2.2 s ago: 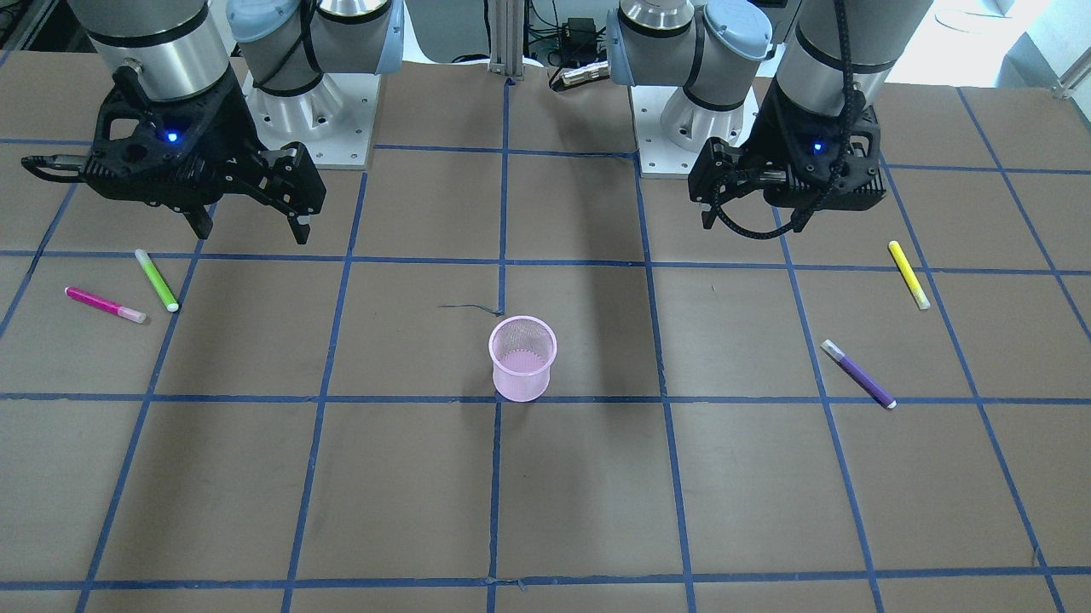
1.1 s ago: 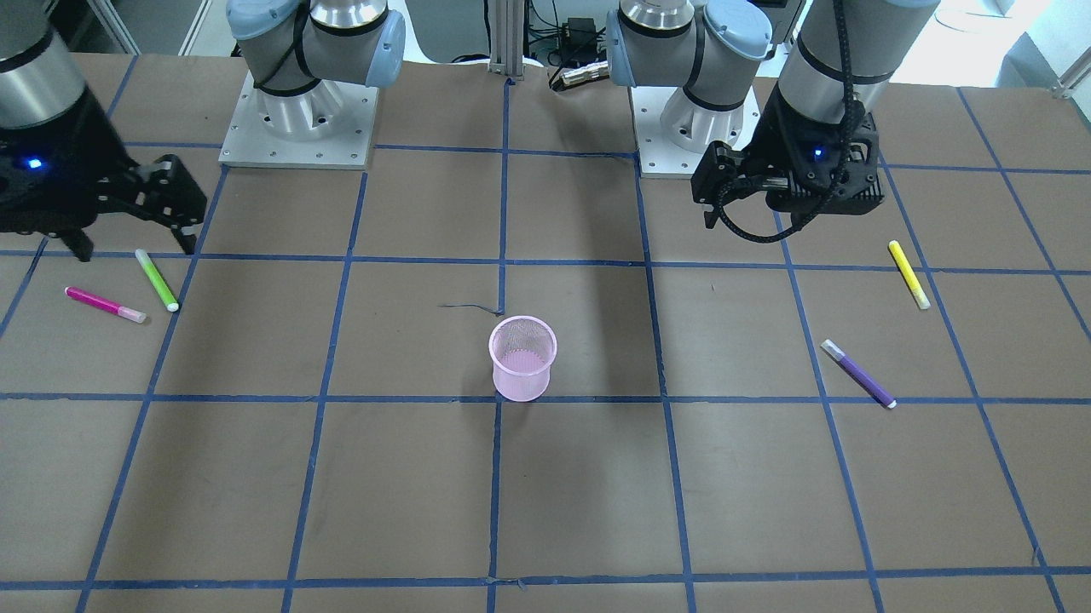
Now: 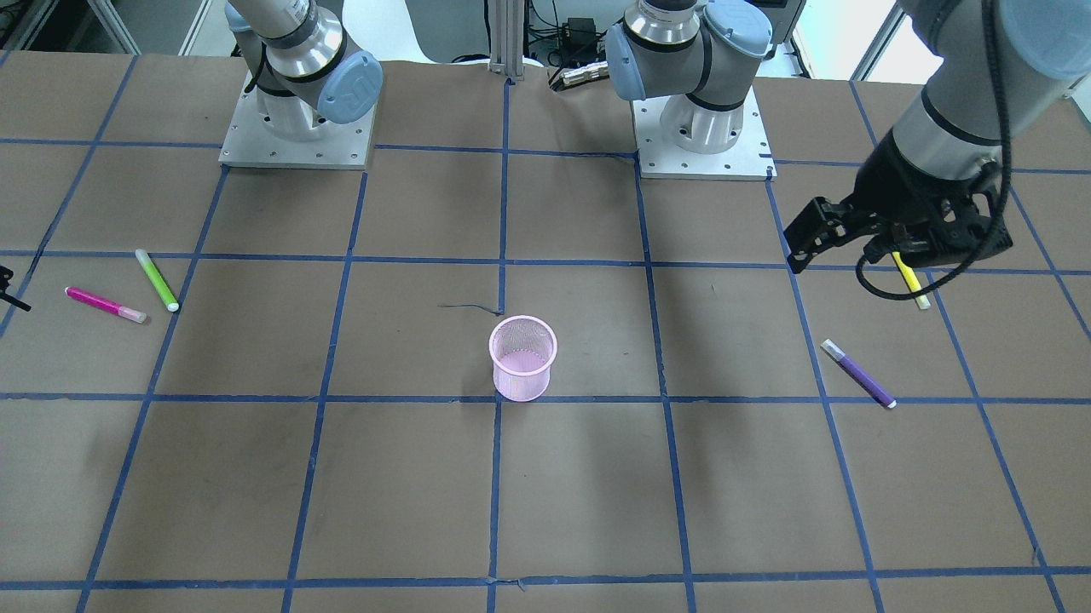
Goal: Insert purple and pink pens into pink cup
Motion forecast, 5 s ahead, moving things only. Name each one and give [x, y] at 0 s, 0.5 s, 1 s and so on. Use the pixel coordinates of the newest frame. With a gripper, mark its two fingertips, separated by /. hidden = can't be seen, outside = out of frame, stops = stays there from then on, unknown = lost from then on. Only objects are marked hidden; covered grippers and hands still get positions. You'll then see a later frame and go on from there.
pink pen: [106, 305] [106, 305] [106, 305] [105, 305] [105, 305] [104, 305] [122, 310] [145, 316] [282, 315] [406, 314] [463, 314]
purple pen: [857, 375] [857, 375] [857, 375] [857, 375] [857, 375] [857, 375] [857, 375] [857, 375] [875, 377] [890, 378] [889, 377]
robot's left gripper: [862, 259]/[792, 267] [923, 298]/[866, 317] [945, 339]/[898, 363] [931, 363]/[890, 390] [918, 377]/[878, 404] [909, 382]/[872, 410] [898, 389]/[873, 409] [883, 400]/[876, 406] [900, 403]/[894, 409] [927, 410]/[920, 416] [926, 410]/[919, 416]
robot's right gripper: [21, 308]/outside [47, 308]/[9, 363] [79, 281]/[47, 331] [84, 283]/[58, 325] [86, 290]/[68, 319] [82, 296]/[76, 306] [56, 292]/[49, 303] [120, 300]/[111, 312] [268, 296]/[259, 308] [390, 281]/[382, 293] [464, 284]/[460, 294]

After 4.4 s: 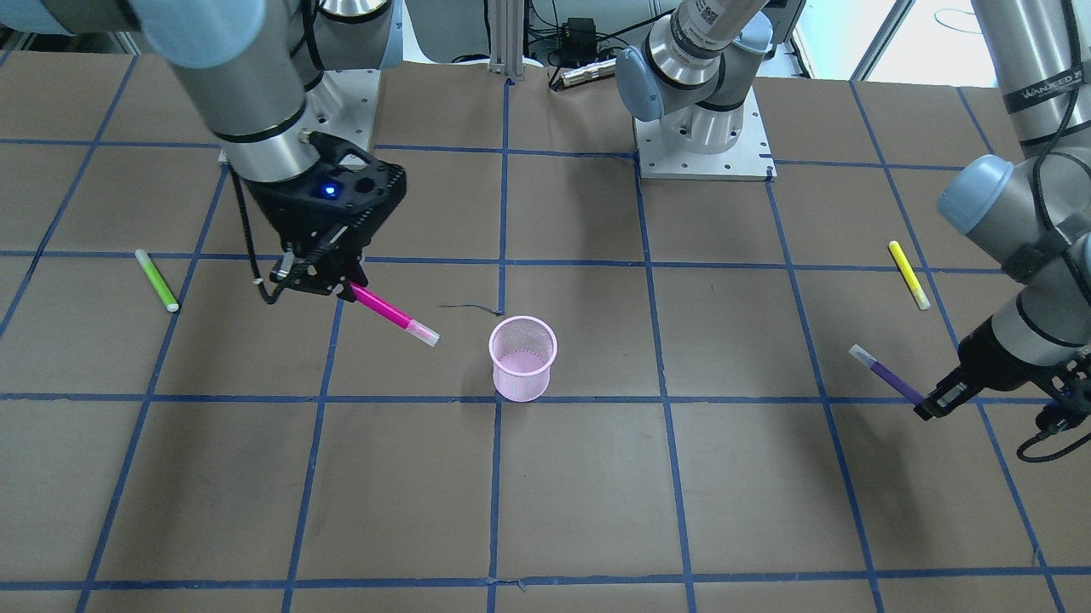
pink pen: [390, 313] [447, 314] [500, 318] [511, 352] stops
purple pen: [890, 378] [889, 377] [888, 376] [888, 376] [851, 389] [813, 401] [666, 407] [611, 382] [560, 359] [550, 351] [544, 350]
robot's left gripper: [925, 409]/[918, 415] [927, 410]/[920, 416] [926, 410]/[918, 416] [925, 411]/[917, 417] [926, 413]/[919, 419] [867, 436]/[857, 441] [700, 439]/[688, 442] [594, 396]/[581, 399] [569, 384]/[557, 387] [571, 373]/[559, 377] [563, 371]/[551, 375]
robot's right gripper: [361, 284]/[352, 296] [451, 282]/[445, 293] [480, 292]/[477, 302] [489, 305]/[486, 318] [470, 283]/[451, 330] [378, 257]/[319, 307] [339, 229]/[248, 254] [324, 223]/[235, 214] [328, 221]/[244, 205] stops

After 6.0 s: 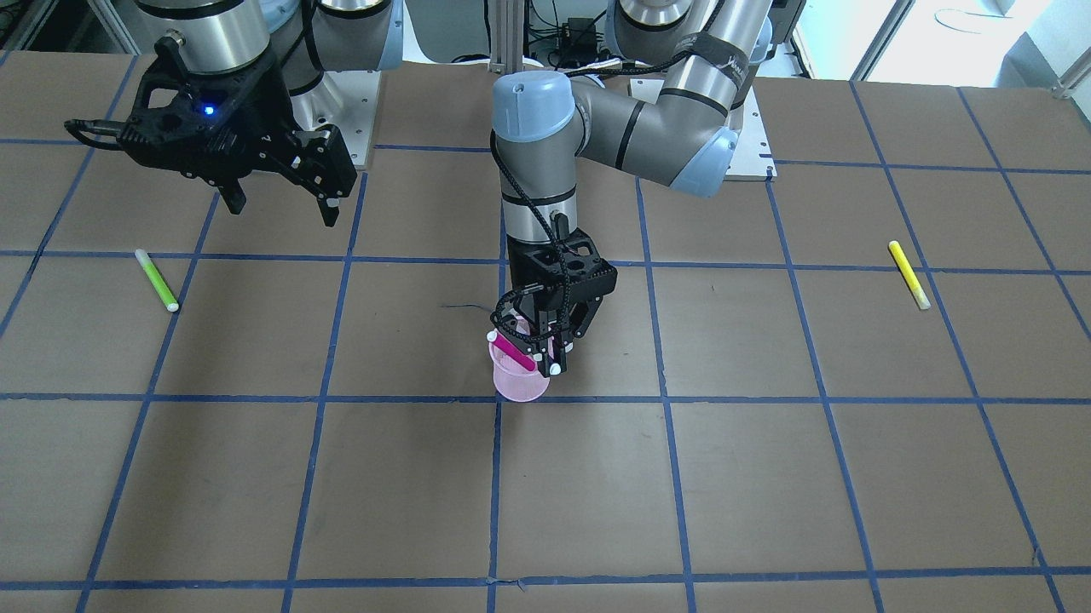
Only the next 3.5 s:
robot's left gripper: [557, 370]/[545, 374] [554, 366]/[534, 372] [571, 352]/[518, 367] [636, 356]/[564, 370] [736, 312]/[661, 322] [799, 269]/[722, 278] [795, 229]/[717, 231] [787, 218]/[709, 215]

